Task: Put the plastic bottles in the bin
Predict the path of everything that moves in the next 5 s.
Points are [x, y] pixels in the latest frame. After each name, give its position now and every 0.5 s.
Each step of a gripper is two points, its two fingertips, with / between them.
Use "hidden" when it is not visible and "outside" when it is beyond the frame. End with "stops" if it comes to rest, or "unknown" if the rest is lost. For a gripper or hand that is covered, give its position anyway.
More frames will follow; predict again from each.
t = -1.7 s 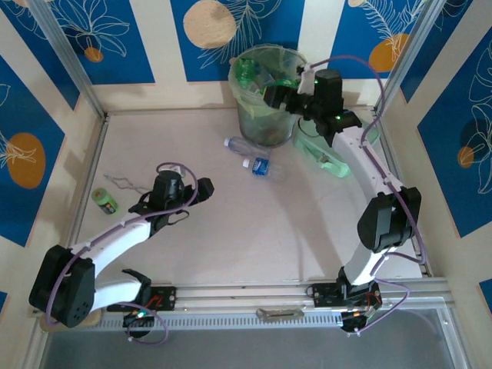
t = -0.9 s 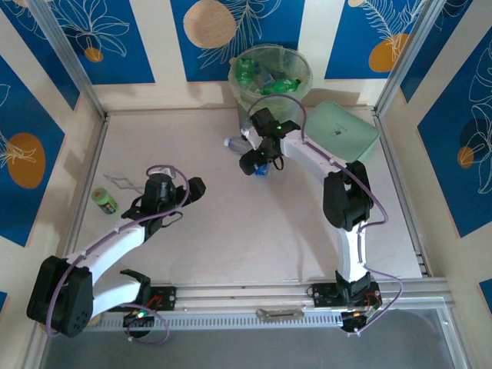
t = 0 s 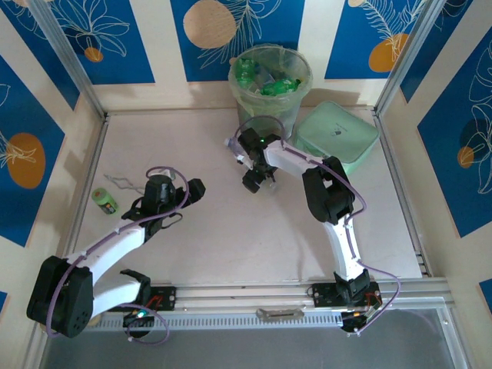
clear bottle with blue label: [261, 172] [260, 174] [256, 171] [242, 153] [248, 106] [274, 57] [272, 61] [261, 65] [259, 58] [262, 49] [275, 61]
robot's left gripper: [179, 195]/[200, 185] [180, 195]/[200, 184] [180, 195]/[200, 184] [180, 195]/[200, 185] [183, 196]/[202, 186] [189, 198]/[208, 188] [191, 198]/[209, 189] [189, 200]/[208, 191] [189, 200]/[208, 191] [188, 201]/[207, 192] [189, 195]/[208, 185]
robot's right gripper: [256, 187]/[270, 170] [257, 186]/[267, 175] [254, 186]/[263, 176] [230, 162]/[240, 153] [231, 114]/[242, 108] [266, 50]/[278, 52] [265, 58]/[274, 67] [259, 53]/[270, 67] [260, 54]/[273, 69] [269, 64]/[287, 72] [253, 132]/[272, 127]

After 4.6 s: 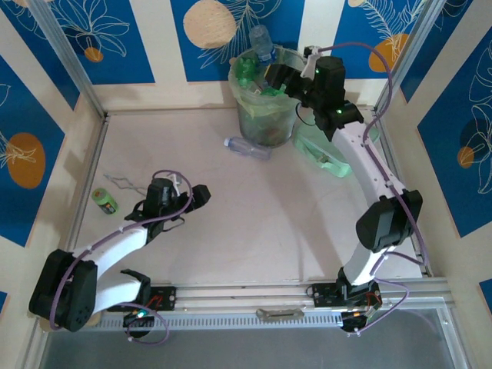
clear bottle with blue label: [263, 48] [278, 64] stops
clear unlabelled bottle: [248, 148] [248, 148] [248, 148] [248, 148] [248, 148] [248, 152] [240, 153] [231, 153] [234, 112] [257, 71] [268, 54]
robot's left gripper: [188, 201]/[207, 191] [189, 194]/[208, 184] [180, 191]/[200, 181] [159, 194]/[177, 180] [160, 195]/[178, 181] [161, 196]/[178, 182] [161, 196]/[178, 181] [161, 195]/[178, 180] [163, 194]/[180, 179] [170, 193]/[187, 182] [173, 189]/[190, 180]
robot's right gripper: [269, 70]/[288, 77] [248, 143]/[266, 136] [233, 165]/[249, 151] [231, 150]/[244, 131] [233, 156]/[245, 137] [233, 163]/[243, 147] [235, 168]/[243, 155] [224, 162]/[230, 154] [214, 107]/[223, 102] [256, 53]/[264, 57] [264, 39]/[273, 43]

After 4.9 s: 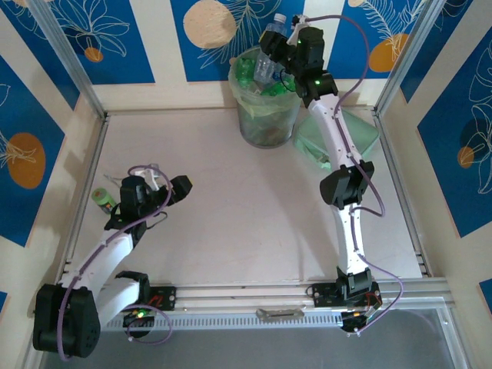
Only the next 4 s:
clear unlabelled bottle: [270, 52] [261, 63] [261, 71] stops
robot's left gripper: [172, 189]/[189, 180] [174, 190]/[191, 181] [174, 191]/[191, 181] [175, 191]/[191, 181] [154, 189]/[175, 178] [131, 176]/[158, 167] [125, 178]/[153, 171] [137, 180]/[164, 178] [142, 177]/[169, 176]
robot's right gripper: [265, 36]/[274, 40] [256, 49]/[267, 53] [256, 49]/[273, 55] [260, 45]/[280, 49] [271, 82]/[295, 80] [297, 151]/[321, 149] [308, 168]/[332, 167] [320, 171]/[346, 173] [317, 170]/[342, 171]

